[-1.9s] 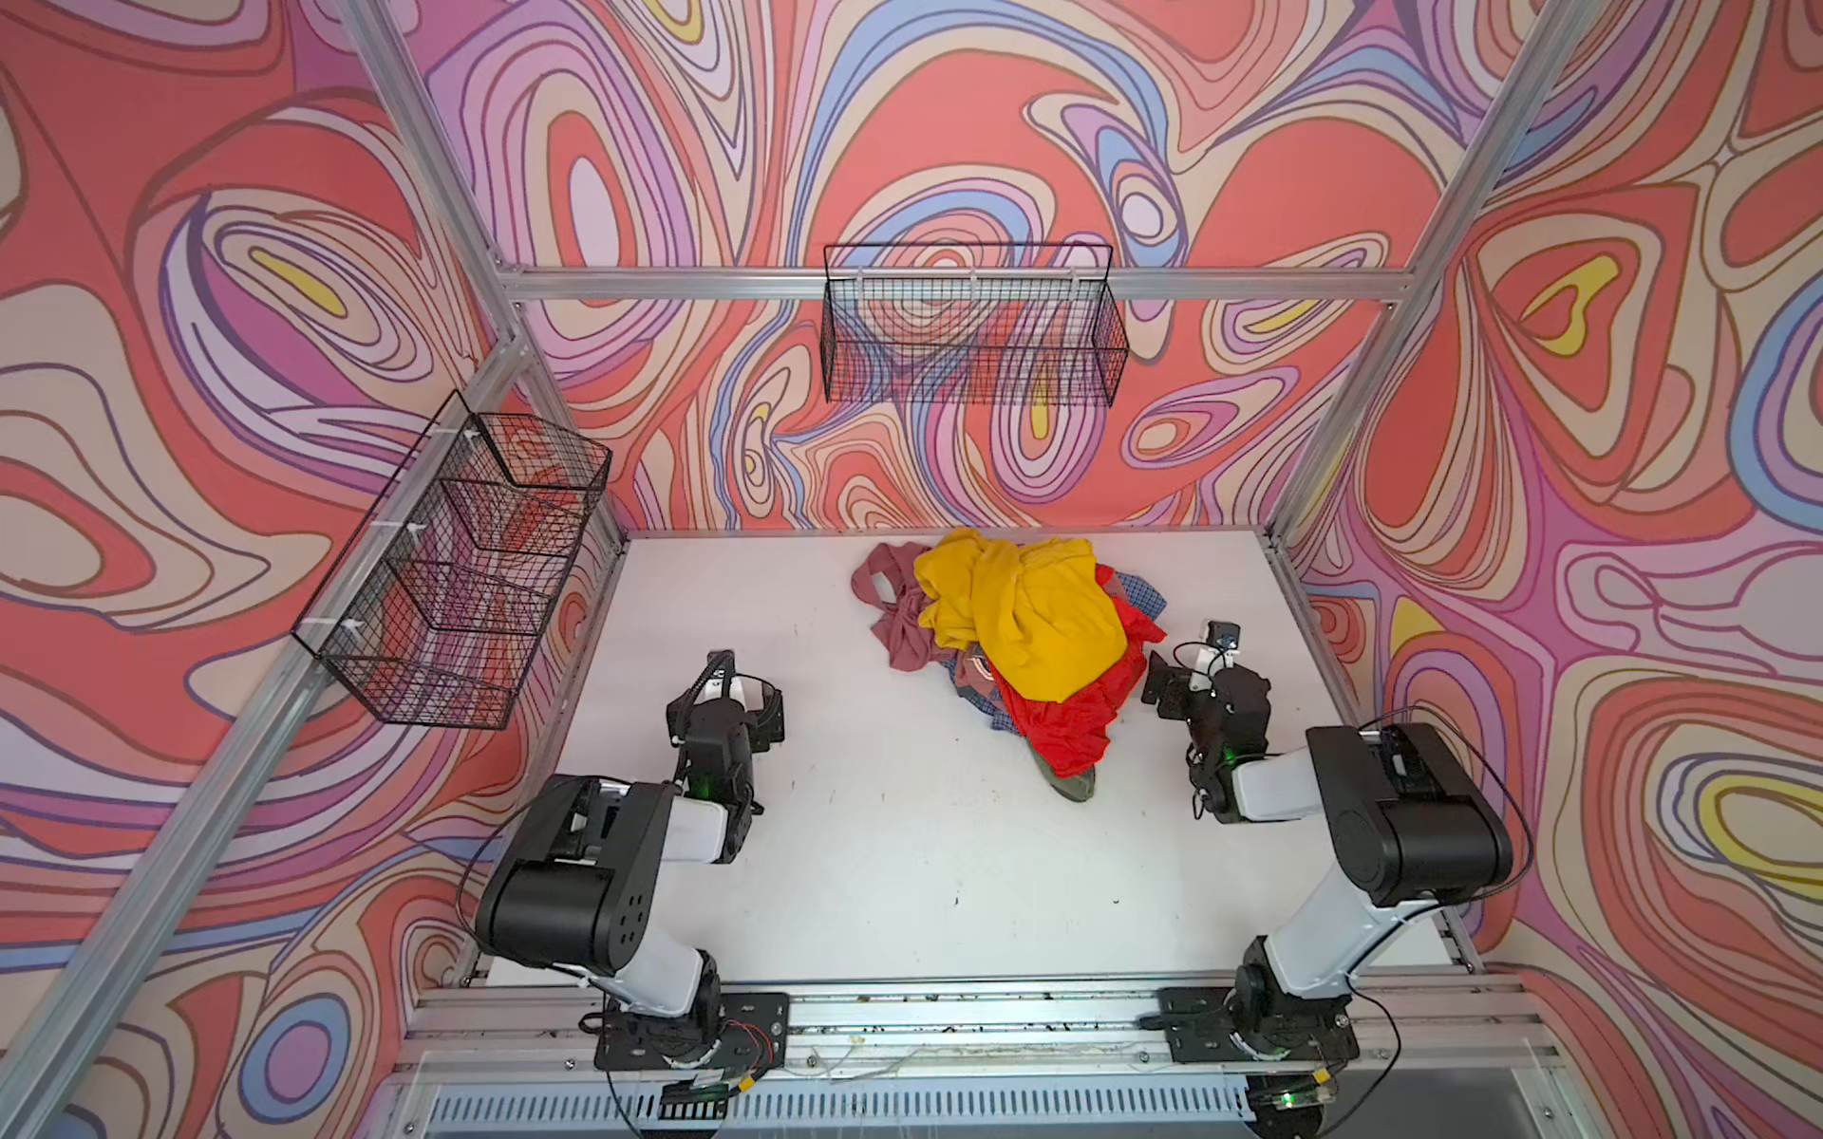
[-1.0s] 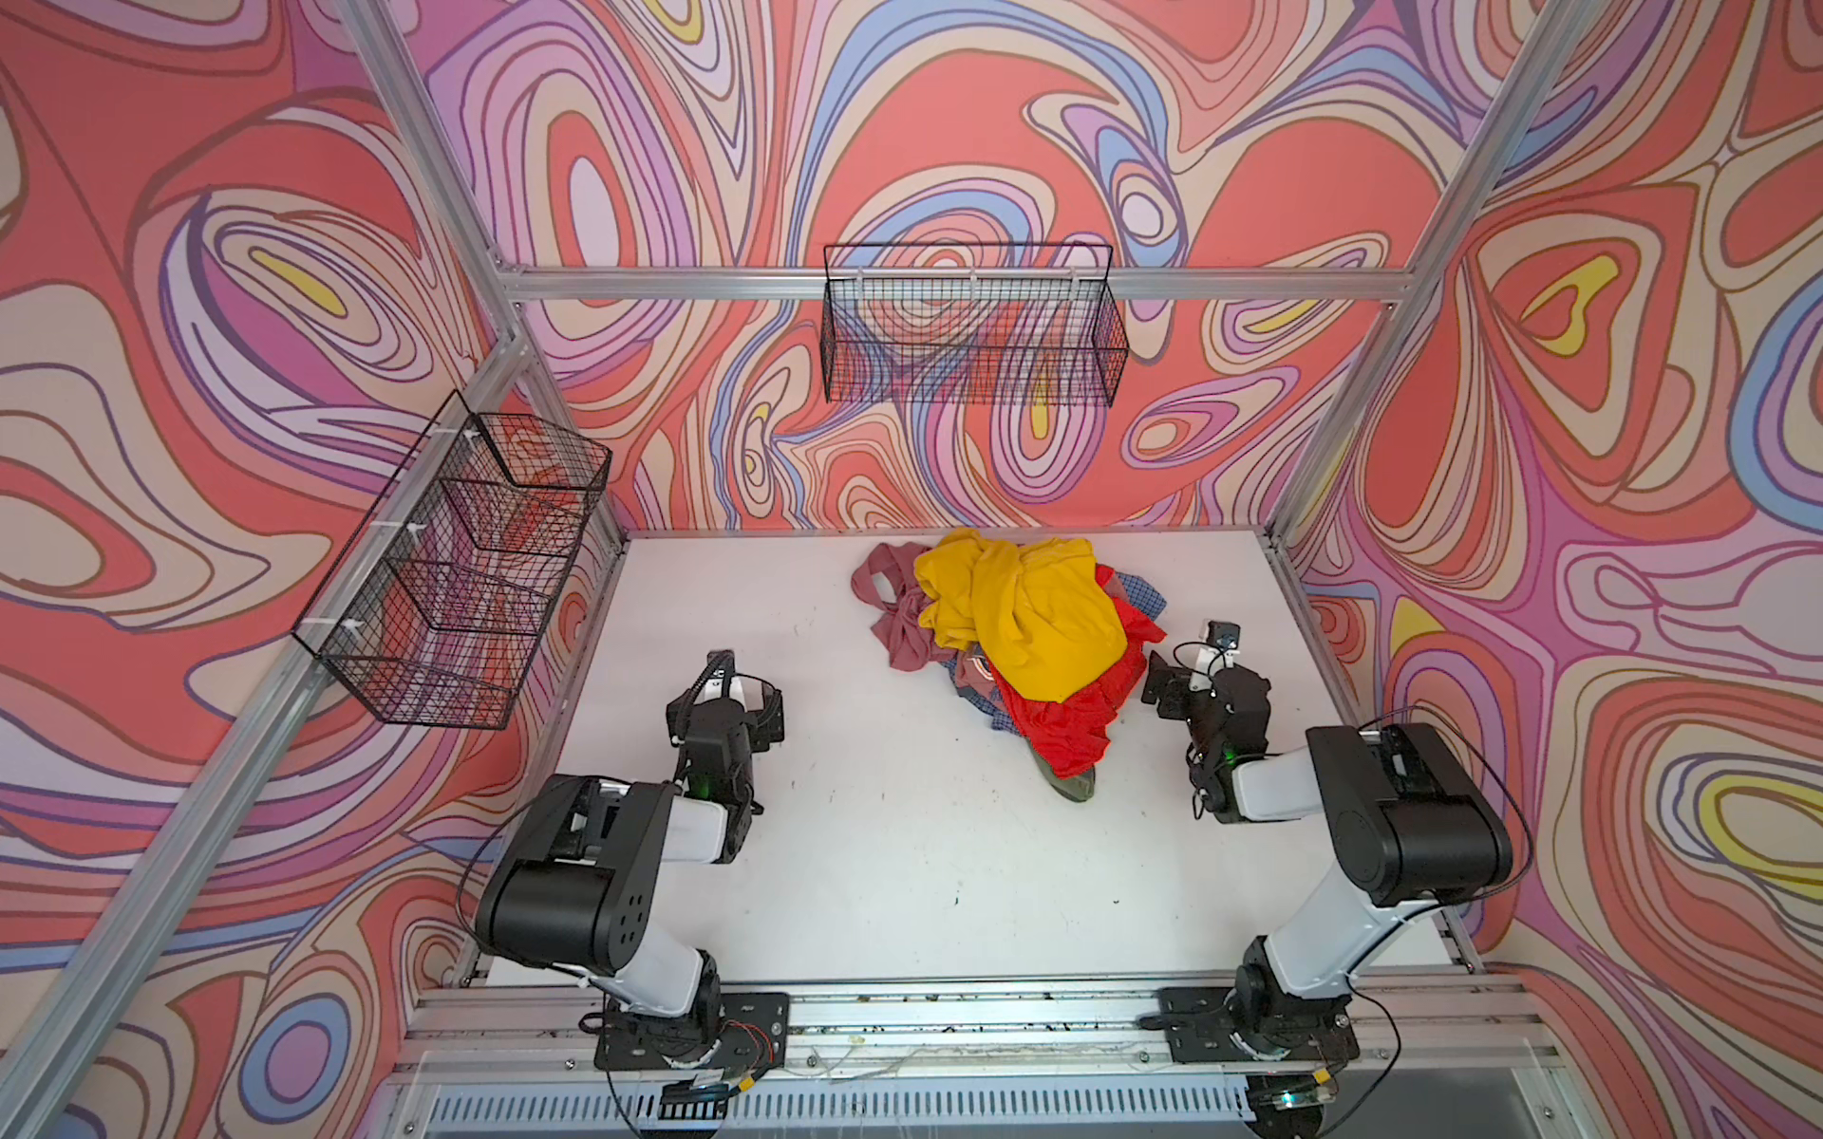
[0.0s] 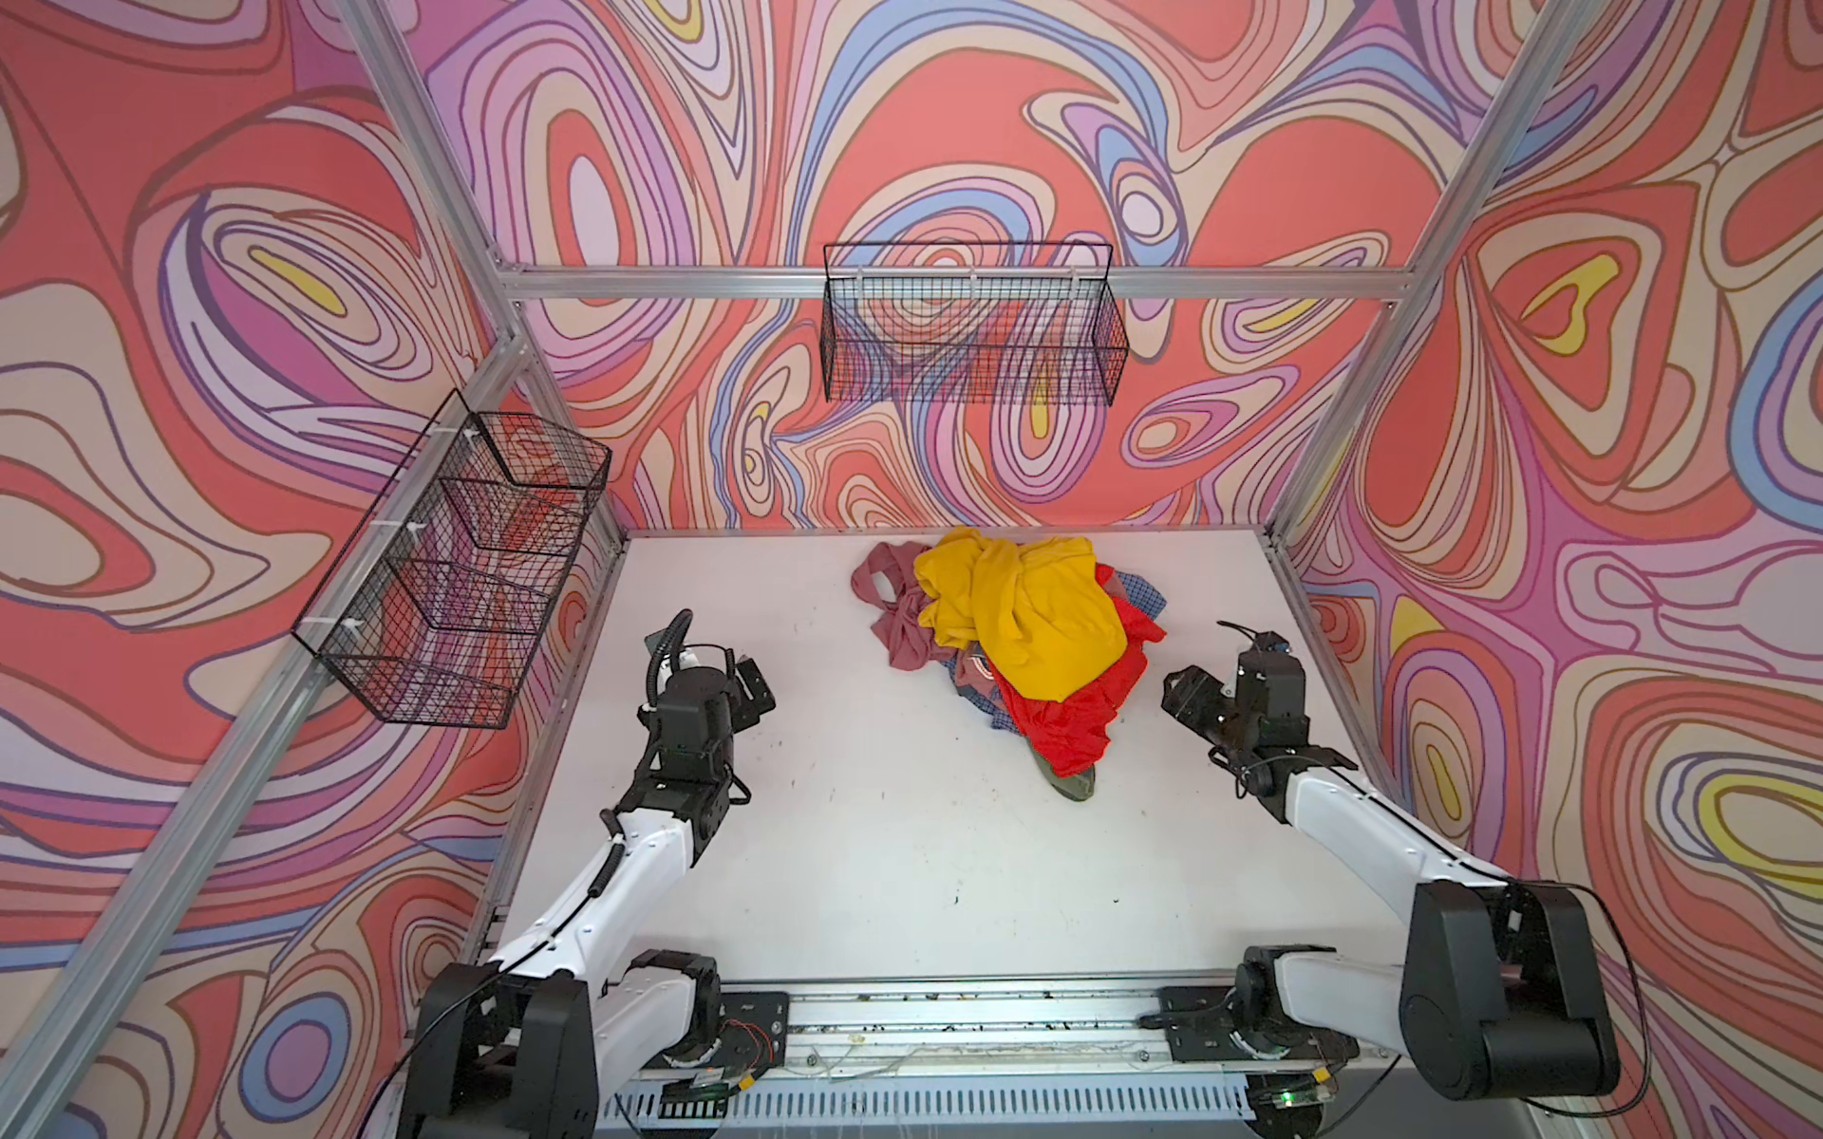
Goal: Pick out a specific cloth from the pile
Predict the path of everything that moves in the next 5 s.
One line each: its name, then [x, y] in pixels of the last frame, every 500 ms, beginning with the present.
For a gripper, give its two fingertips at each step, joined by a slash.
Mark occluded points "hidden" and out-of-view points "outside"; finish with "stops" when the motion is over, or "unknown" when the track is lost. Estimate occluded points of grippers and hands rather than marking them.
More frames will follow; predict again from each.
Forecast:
olive green cloth: [1051, 738] [1051, 738] [1051, 738] [1051, 738] [1049, 731] [1048, 712] [1043, 693] [1033, 688] [1028, 698] stops
yellow cloth: [1025, 607] [1025, 607] [1025, 607] [1025, 607] [1025, 607] [1023, 599] [1019, 580] stops
red cloth: [1077, 681] [1077, 681] [1077, 681] [1077, 681] [1074, 676] [1070, 660] [1065, 637] stops
robot's left gripper: [677, 689]/[746, 661] [724, 712]/[790, 688] [717, 721]/[784, 695] [714, 726]/[781, 700] [710, 731]/[778, 704] [714, 716]/[781, 689] [730, 708]/[799, 686] [781, 688]/[849, 678] [866, 656]/[931, 661] [935, 641]/[995, 651] [944, 640]/[1004, 649]
robot's right gripper: [1169, 679]/[1207, 704] [1115, 769]/[1140, 790] [1088, 808]/[1119, 824] [1070, 779]/[1099, 792] [1085, 773]/[1085, 773] [1081, 728]/[1081, 728] [1075, 660]/[1075, 660] [1057, 653]/[1057, 653] [1039, 658]/[1039, 658] [1013, 663]/[1013, 663] [986, 664]/[986, 664]

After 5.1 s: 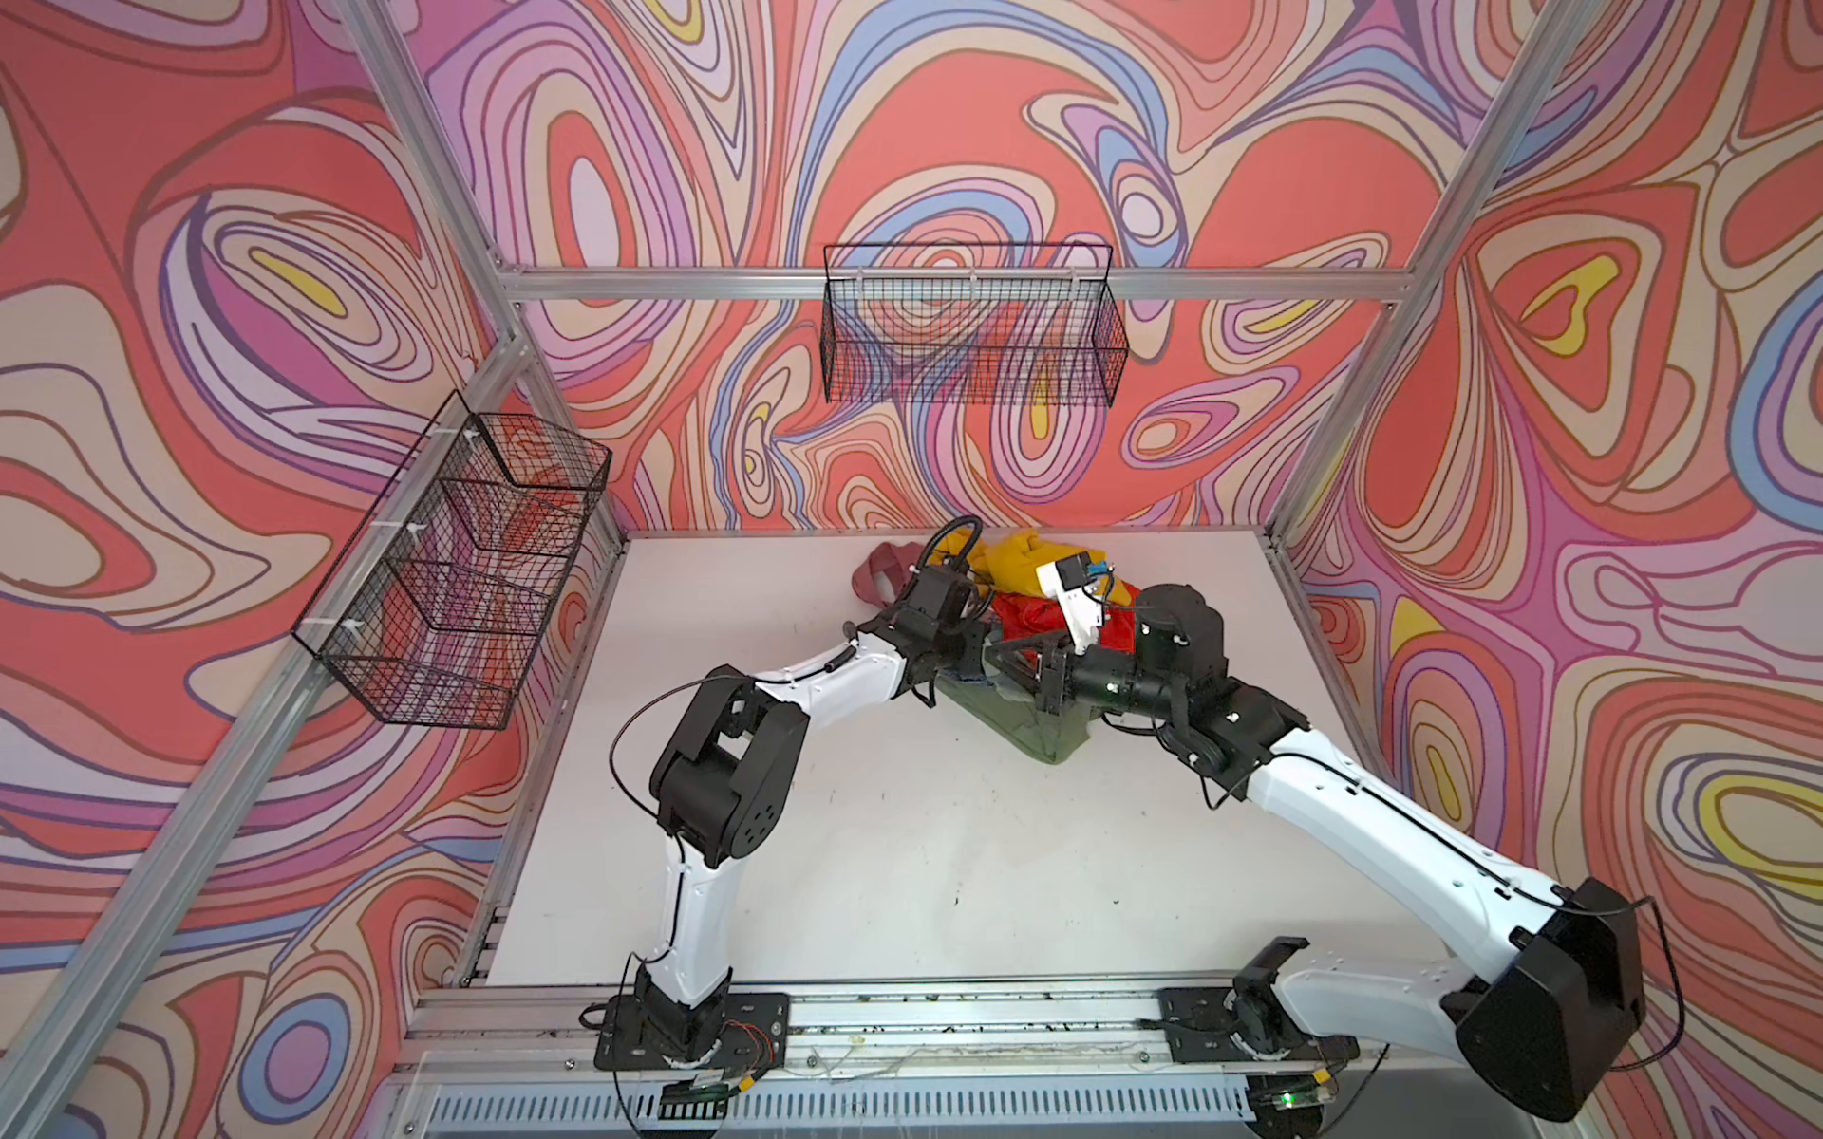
olive green cloth: [1025, 706] [1034, 709] [1027, 685] [1030, 689] [1026, 696] [1021, 698] [1021, 699] [1029, 702] [1013, 698] [989, 692] [971, 680]
red cloth: [1062, 626] [1071, 629] [1092, 655] [1099, 676] [1098, 684] [1097, 686] [1097, 686] [1097, 686] [1084, 676] [1069, 690] [1061, 706]
blue checkered cloth: [977, 661] [977, 663] [977, 690] [977, 701] [983, 703] [986, 703] [986, 703] hidden hidden hidden hidden
robot's left gripper: [944, 637]/[1004, 645] [942, 642]/[1003, 650] [938, 653]/[999, 660] [925, 663]/[987, 667] [905, 687]/[974, 694] [897, 704]/[967, 713] [954, 706]/[1015, 722] [1008, 689]/[1009, 690] [990, 643]/[992, 644] [967, 633]/[970, 633] [954, 603]/[956, 604]
robot's right gripper: [985, 653]/[985, 653] [994, 623]/[994, 623] [1020, 562]/[1020, 562] [1036, 536]/[1036, 536] [1013, 557]/[1013, 557] [1021, 549]/[1021, 549] [1025, 549]/[1025, 549] [1053, 569]/[1053, 569] [1035, 611]/[1087, 610] [1031, 644]/[1082, 647] [1024, 662]/[1074, 667]

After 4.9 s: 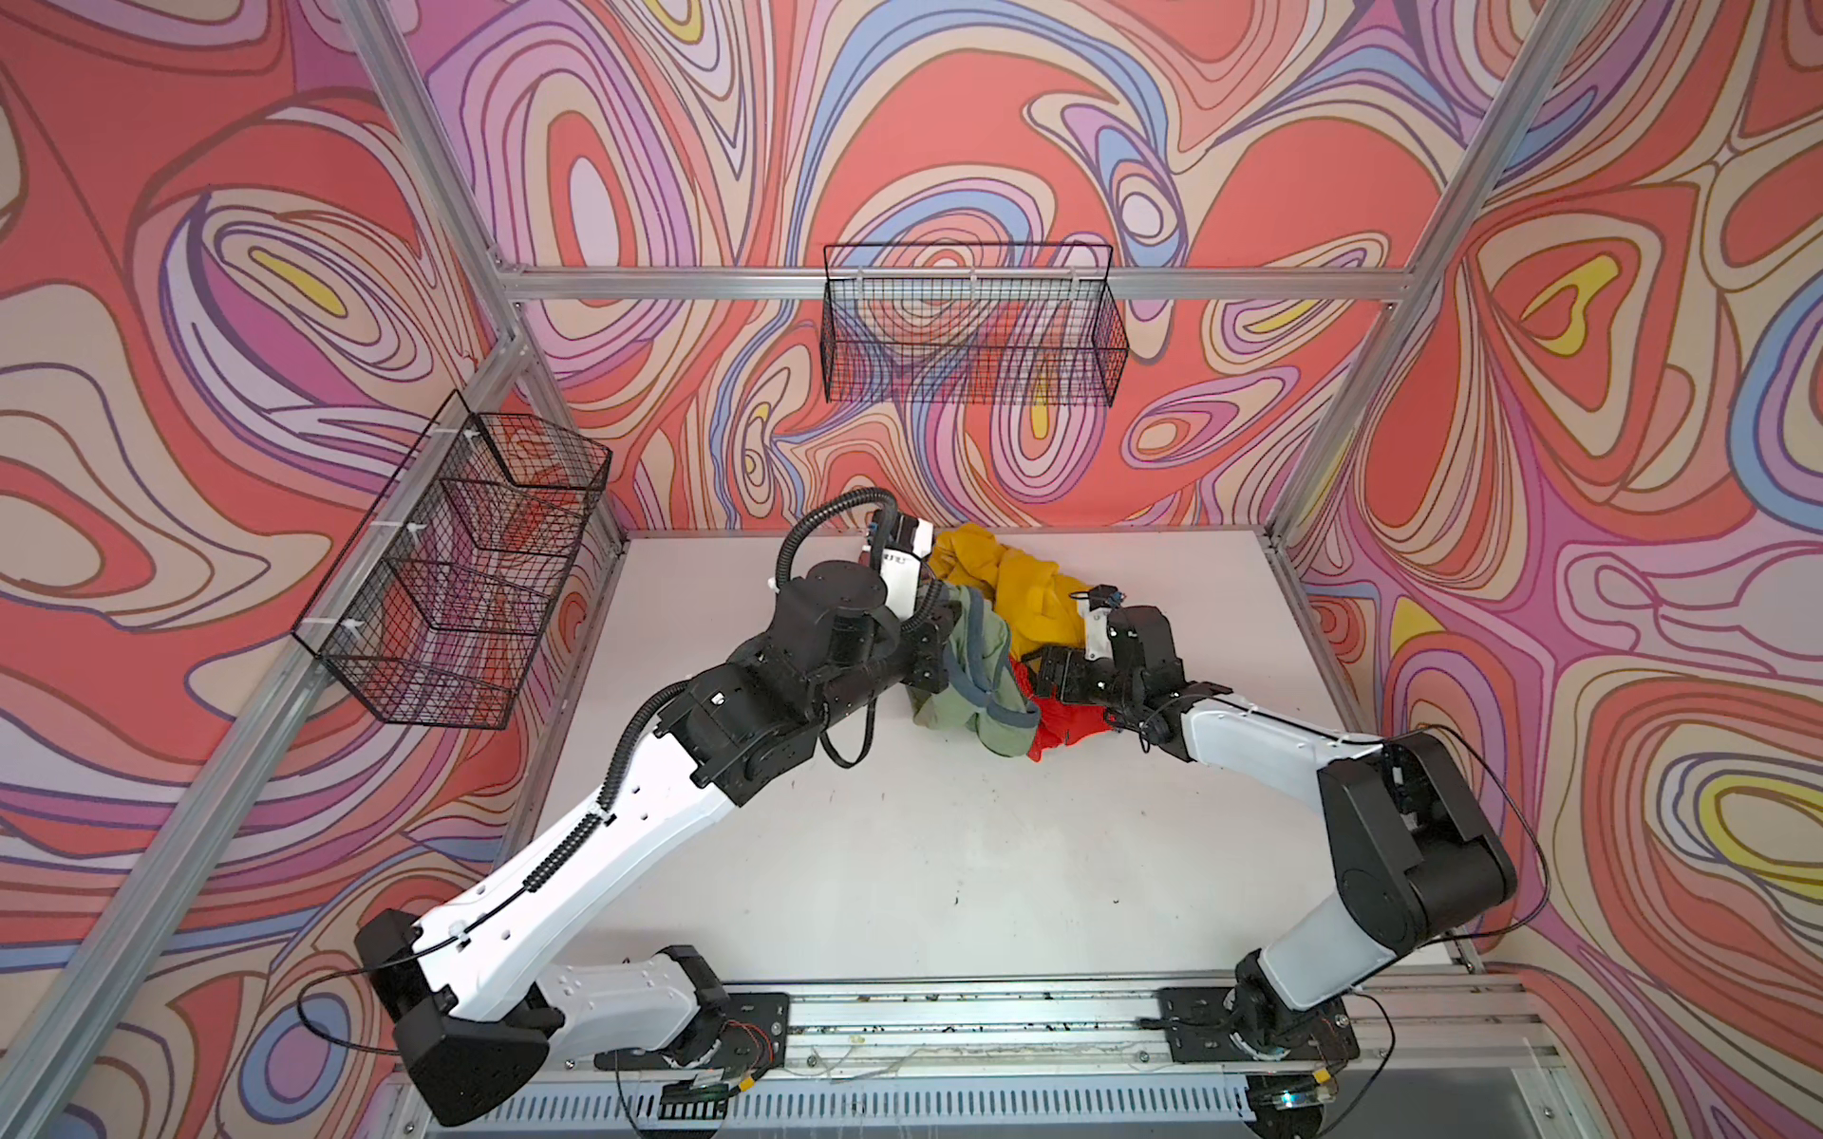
olive green cloth: [971, 681] [968, 678] [961, 675] [906, 680] [842, 695] [788, 714] [705, 720] [711, 743] [726, 753] [742, 757] [751, 759]
robot's left gripper: [957, 607]/[960, 608] [957, 606]/[960, 606] [953, 596]/[956, 598] [868, 561]/[871, 562] [759, 548]/[763, 548] [665, 561]/[668, 561] [615, 539]/[619, 539] [749, 614]/[752, 614] [711, 667]/[714, 666] [671, 758]/[674, 757] [668, 809]/[708, 775]

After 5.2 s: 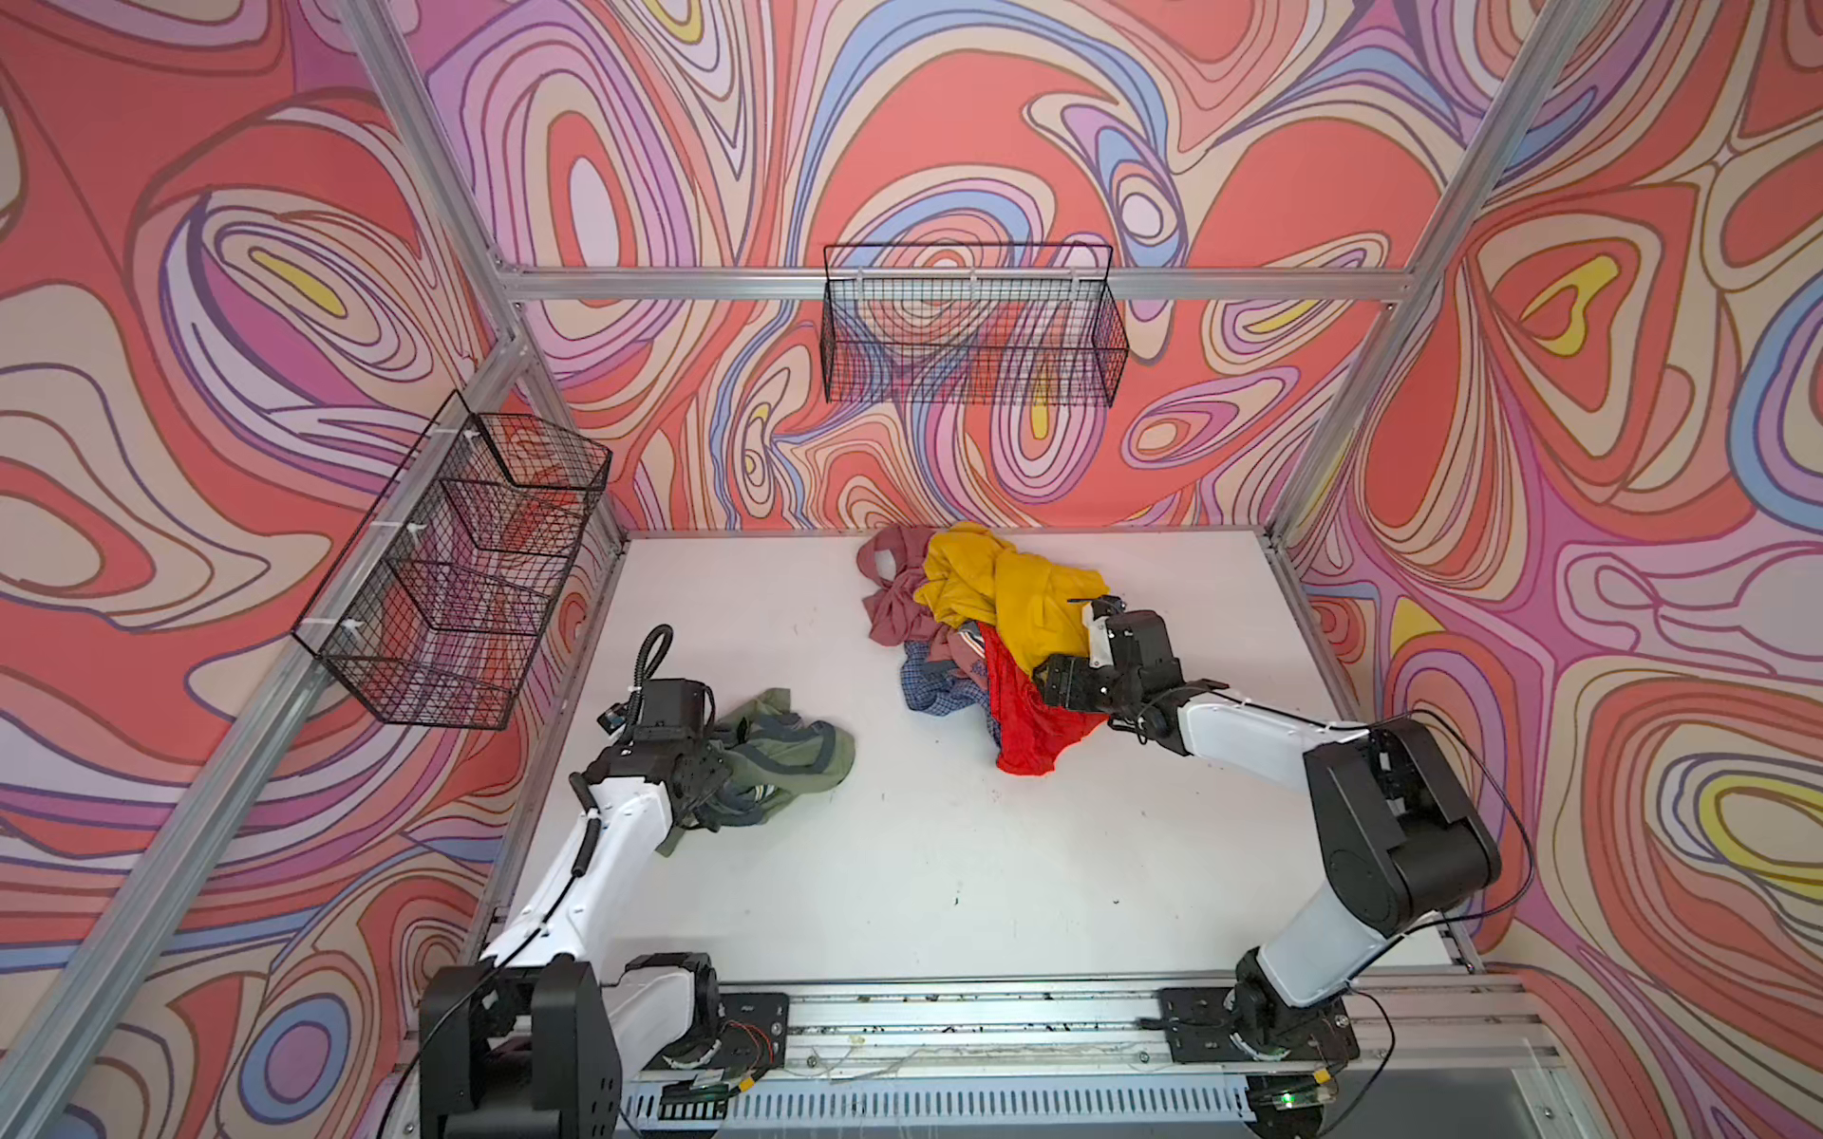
olive green cloth: [752, 760] [752, 766] [752, 775] [752, 780] [751, 780] [741, 771] [722, 721] [723, 686] stops
robot's left gripper: [658, 810]/[703, 770] [611, 818]/[667, 764] [696, 750]/[769, 742] [720, 745]/[794, 752] [727, 778]/[794, 775] [771, 768]/[775, 768] [733, 694]/[741, 691] [737, 644]/[744, 642] [742, 656]/[750, 655] [723, 665]/[769, 656] [700, 663]/[766, 647]
robot's right gripper: [1036, 673]/[1086, 678] [1040, 671]/[1091, 675] [1050, 655]/[1103, 655] [1056, 657]/[1110, 654] [1059, 658]/[1115, 653] [1070, 653]/[1129, 648] [1073, 652]/[1132, 647] [1084, 648]/[1145, 643] [1088, 653]/[1151, 648] [1092, 652]/[1155, 645] [1115, 643]/[1179, 637]

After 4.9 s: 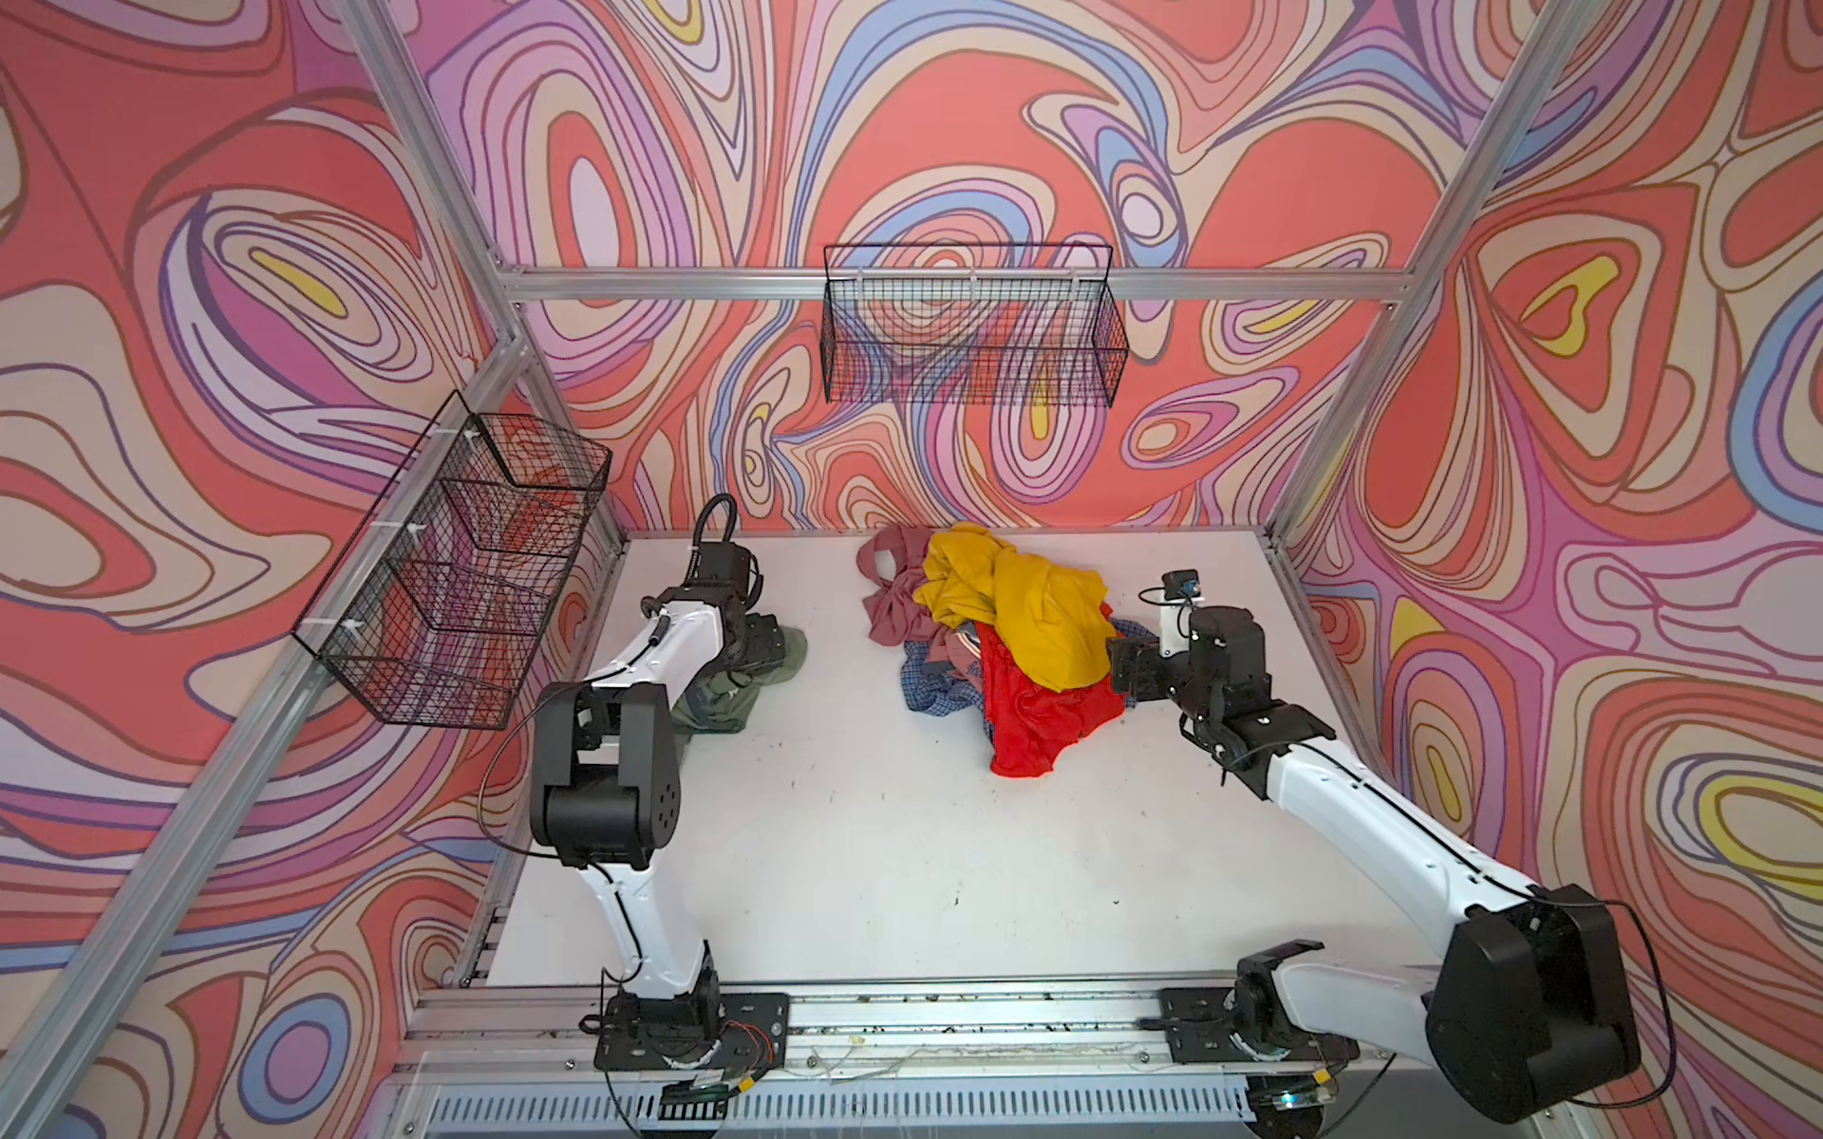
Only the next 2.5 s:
robot's left gripper: [701, 666]/[766, 650] [702, 666]/[771, 651] [697, 707]/[771, 696] [682, 717]/[749, 713] [692, 682]/[761, 677] [701, 689]/[768, 688]
robot's right gripper: [1109, 641]/[1173, 635] [1136, 650]/[1202, 648] [1148, 676]/[1215, 678] [1142, 659]/[1207, 662] stops

